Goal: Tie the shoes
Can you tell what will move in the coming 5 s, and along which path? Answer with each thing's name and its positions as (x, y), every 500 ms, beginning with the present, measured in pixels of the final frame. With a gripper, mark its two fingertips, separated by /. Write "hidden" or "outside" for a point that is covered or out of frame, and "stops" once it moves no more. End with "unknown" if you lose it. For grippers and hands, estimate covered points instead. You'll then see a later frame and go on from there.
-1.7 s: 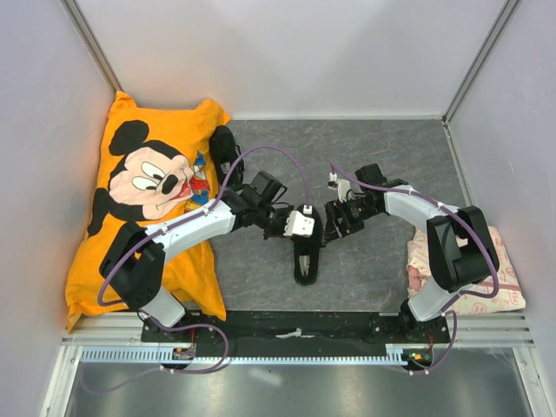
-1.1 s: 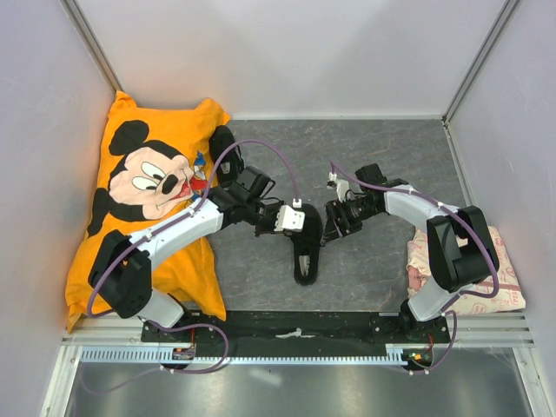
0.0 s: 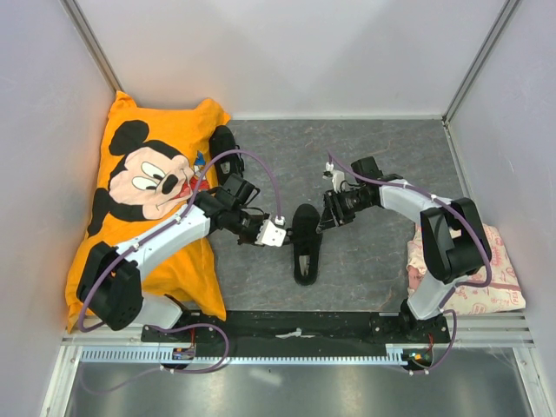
robot's left gripper: (272, 243)/(272, 243) (272, 243)/(272, 243) (271, 246)/(271, 246) (263, 257)/(263, 257) (263, 259)/(263, 259) (264, 259)/(264, 259) (264, 260)/(264, 260) (260, 266)/(258, 272) (275, 213)/(271, 234) (296, 212)/(287, 231) (302, 223)/(294, 235)
robot's right gripper: (317, 231)/(322, 229) (309, 233)/(314, 230) (311, 234)/(311, 234) (315, 231)/(315, 231) (313, 232)/(318, 230) (311, 236)/(316, 234) (313, 238)/(313, 238) (318, 239)/(318, 239) (318, 236)/(318, 236) stops

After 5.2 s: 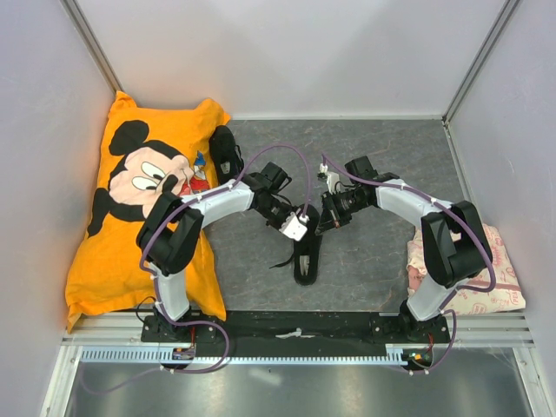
robot's left gripper: (299, 228)/(296, 233) (288, 235)/(288, 235) (279, 237)/(279, 237) stops
robot's right gripper: (317, 232)/(317, 232) (321, 233)/(321, 233) (325, 236)/(325, 236) (329, 236)/(329, 236) (318, 227)/(324, 225) (313, 232)/(318, 228) (309, 239)/(314, 233) (313, 235)/(313, 235) (311, 238)/(315, 234) (308, 240)/(312, 235) (307, 236)/(310, 232)

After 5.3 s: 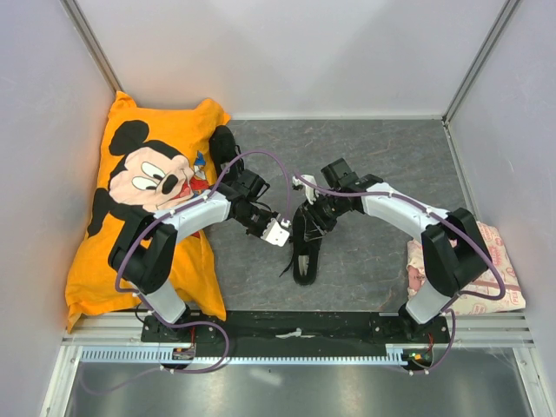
robot's left gripper: (278, 236)/(278, 236) (278, 236)/(278, 236) (278, 236)/(278, 236) (277, 235)/(277, 235) (277, 236)/(277, 236) (277, 236)/(277, 237) (264, 229)/(264, 234) (281, 241)/(280, 247) (290, 232)/(288, 241) (292, 242)/(292, 242) (286, 249)/(286, 249)
robot's right gripper: (305, 238)/(308, 234) (308, 238)/(308, 238) (314, 235)/(314, 235) (319, 238)/(319, 238) (325, 238)/(325, 238) (324, 241)/(326, 239) (316, 230)/(320, 223) (311, 228)/(316, 222) (314, 233)/(318, 227) (314, 233)/(318, 227) (309, 229)/(314, 224)

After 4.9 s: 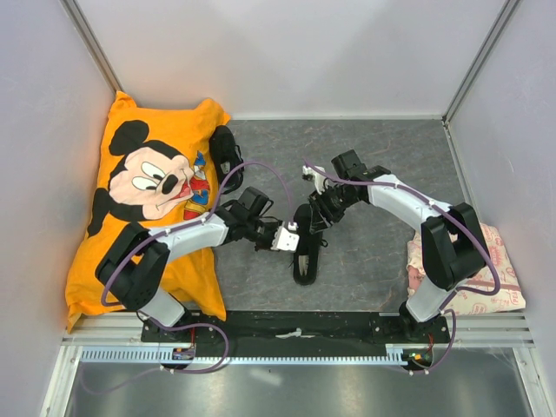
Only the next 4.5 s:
robot's left gripper: (287, 247)/(287, 247) (283, 252)/(283, 252) (275, 267)/(275, 267) (275, 228)/(272, 239) (293, 220)/(288, 233) (293, 236)/(293, 236) (284, 247)/(284, 247) (279, 224)/(277, 248) (244, 184)/(262, 201) (228, 214)/(250, 223)
robot's right gripper: (311, 231)/(316, 226) (306, 231)/(311, 226) (306, 231)/(312, 226) (320, 233)/(328, 225) (319, 248)/(326, 242) (324, 248)/(324, 248) (327, 237)/(327, 237) (324, 215)/(337, 205) (345, 190)/(366, 181) (355, 227)/(378, 221)

